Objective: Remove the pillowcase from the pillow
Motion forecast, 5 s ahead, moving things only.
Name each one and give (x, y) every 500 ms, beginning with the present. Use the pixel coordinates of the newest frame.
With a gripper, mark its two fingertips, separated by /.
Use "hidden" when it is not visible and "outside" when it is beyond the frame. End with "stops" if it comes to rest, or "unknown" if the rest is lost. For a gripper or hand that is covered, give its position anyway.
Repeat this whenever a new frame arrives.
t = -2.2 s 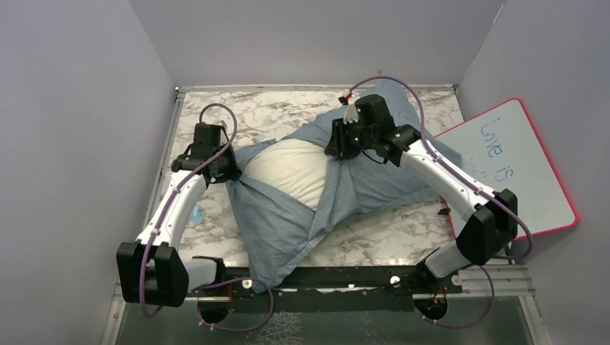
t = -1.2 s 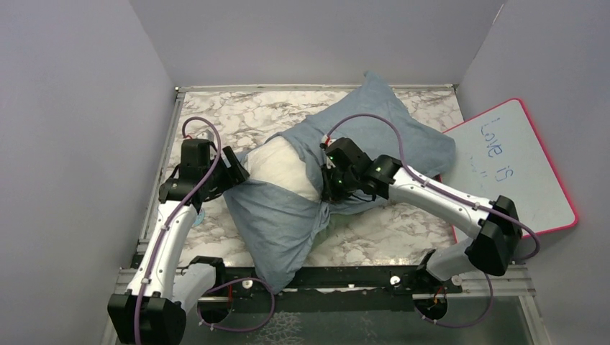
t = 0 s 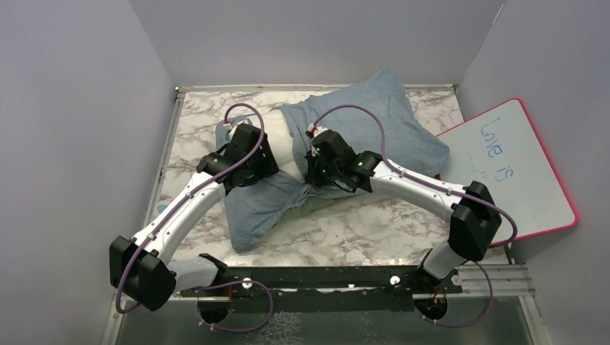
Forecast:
robot's left gripper: (258, 174)/(276, 167) (260, 184)/(260, 184) (262, 197)/(262, 197) (264, 201)/(264, 201) (264, 201)/(264, 201) (265, 202)/(265, 202) (266, 202)/(266, 202) (264, 203)/(266, 202) (260, 197)/(281, 190) (266, 200)/(266, 200) (271, 210)/(271, 210)
robot's right gripper: (308, 179)/(308, 179) (318, 168)/(318, 168) (323, 167)/(323, 167) (311, 165)/(321, 160) (289, 173)/(306, 165) (302, 182)/(323, 176) (331, 171)/(331, 171) (333, 181)/(333, 181) (333, 181)/(333, 181) (335, 174)/(335, 174) (336, 181)/(340, 181)

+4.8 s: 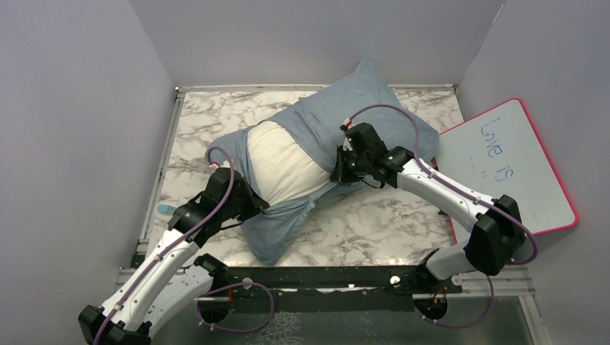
blue pillowcase: (325, 156) (325, 161) (324, 162) (330, 166) (332, 167) (330, 168) (325, 172) (325, 172) (323, 171) (327, 171) (329, 169)
robot's left gripper: (266, 206)/(266, 206) (273, 212)/(273, 212) (274, 213)/(274, 213) (260, 192)/(280, 187) (249, 169)/(269, 166) (228, 167)/(228, 167) (225, 173)/(225, 173) (224, 179)/(239, 172) (232, 198)/(248, 190) (254, 197)/(263, 192) (259, 214)/(259, 214)
robot's right gripper: (334, 177)/(334, 177) (325, 158)/(339, 154) (290, 136)/(300, 132) (313, 149)/(313, 149) (312, 154)/(312, 154) (315, 149)/(315, 149) (320, 146)/(321, 145) (303, 156)/(316, 148) (304, 185)/(319, 177) (313, 179)/(320, 177) (341, 157)/(343, 157)

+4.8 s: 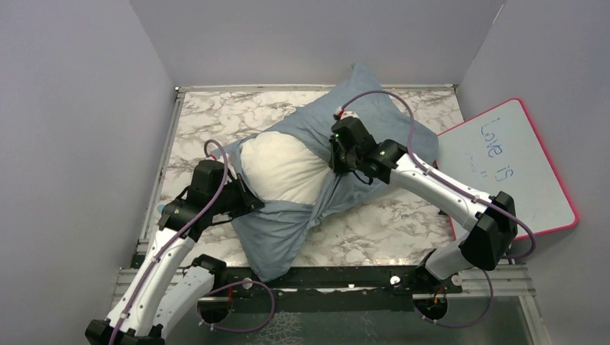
white pillow: (335, 148) (335, 148) (335, 148) (335, 142) (340, 139) (344, 138) (344, 137) (342, 137) (341, 138) (337, 139) (335, 140)
robot's left gripper: (263, 204)/(263, 204) (260, 218)/(260, 218) (260, 217)/(260, 217) (259, 215)/(259, 215) (256, 206)/(257, 205) (245, 176)/(268, 168) (234, 165)/(250, 162) (211, 169)/(233, 163) (226, 144)/(248, 139) (235, 163)/(235, 163) (237, 169)/(237, 169)
robot's right gripper: (332, 163)/(334, 163) (331, 163)/(341, 161) (280, 197)/(298, 180) (278, 187)/(286, 182) (299, 164)/(299, 164) (300, 185)/(300, 185) (302, 183)/(302, 183) (302, 183)/(302, 183) (302, 184)/(302, 184) (299, 183)/(299, 183) (290, 176)/(297, 168)

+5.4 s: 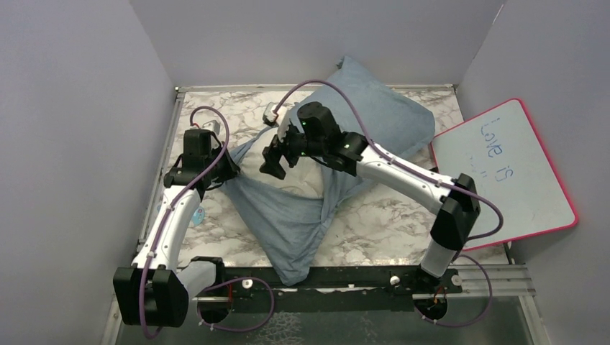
blue pillowcase: (326, 167) (326, 167) (326, 167) (324, 166) (324, 167) (326, 170) (329, 175) (333, 179) stops
white pillow: (335, 140) (335, 140) (335, 140) (334, 138) (334, 139) (336, 146) (339, 151) (339, 156) stops
robot's left gripper: (240, 169)/(240, 169) (240, 170)/(240, 170) (241, 170)/(241, 170) (241, 174)/(241, 174) (233, 175)/(233, 175) (222, 176)/(222, 176) (220, 176)/(220, 176) (217, 182)/(220, 178) (215, 186)/(226, 174) (238, 198)/(253, 190) (245, 199)/(249, 197)
robot's right gripper: (259, 171)/(270, 147) (257, 179)/(264, 153) (254, 170)/(263, 143) (255, 185)/(261, 162) (270, 165)/(270, 165) (277, 174)/(277, 174) (280, 185)/(280, 185) (269, 169)/(269, 169) (260, 167)/(270, 155) (286, 195)/(298, 182) (336, 177)/(364, 171)

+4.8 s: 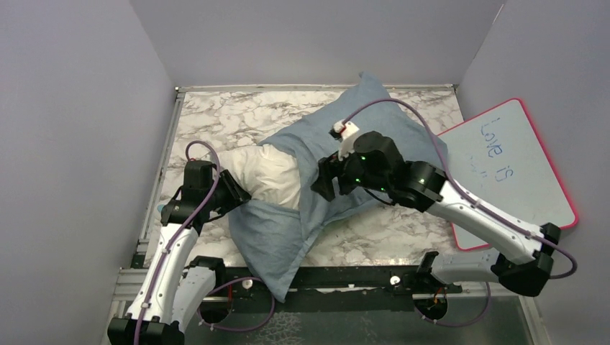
blue pillowcase: (335, 181) (336, 181) (315, 162) (320, 156) (321, 155) (321, 155) (321, 156) (322, 156) stops
white pillow: (337, 156) (337, 156) (323, 132) (328, 128) (327, 128) (326, 128) (326, 128) (326, 128) (325, 130) stops
robot's left gripper: (242, 201)/(250, 196) (248, 198)/(249, 197) (248, 178)/(249, 177) (242, 164)/(253, 159) (240, 186)/(255, 177) (254, 196)/(266, 185) (261, 195)/(262, 194) (258, 199)/(263, 194) (251, 196)/(263, 183) (262, 194)/(262, 193) (262, 195)/(262, 195)
robot's right gripper: (312, 185)/(330, 173) (345, 190)/(371, 190) (323, 155)/(340, 155) (285, 172)/(296, 155) (272, 186)/(278, 175) (281, 215)/(283, 209) (267, 177)/(275, 166) (273, 196)/(275, 193) (275, 204)/(276, 201) (276, 208)/(278, 205) (262, 180)/(274, 164)

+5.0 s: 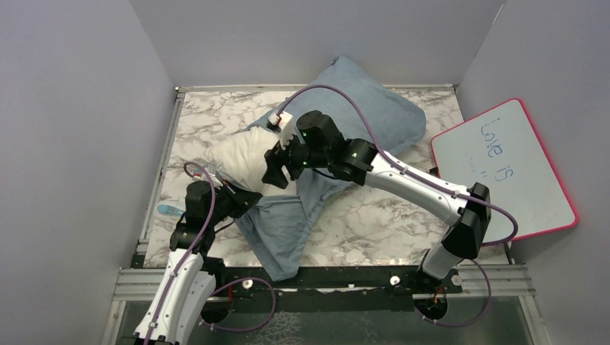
white pillow: (323, 133) (327, 132) (319, 129) (321, 131) (327, 131) (329, 131) (333, 129) stops
robot's left gripper: (262, 195)/(262, 195) (258, 196)/(258, 196) (258, 196)/(258, 196) (254, 211)/(262, 204) (239, 177)/(257, 167) (264, 183)/(279, 174) (283, 183)/(283, 183) (283, 186)/(283, 186) (283, 186)/(283, 186) (282, 186)/(282, 186) (261, 164)/(261, 164)
robot's right gripper: (263, 180)/(274, 164) (261, 169)/(262, 168) (265, 139)/(265, 139) (269, 150)/(269, 150) (280, 157)/(280, 157) (279, 159)/(279, 159) (280, 161)/(288, 158) (328, 197)/(343, 196) (334, 218)/(340, 220) (330, 217)/(331, 217) (343, 230)/(343, 230)

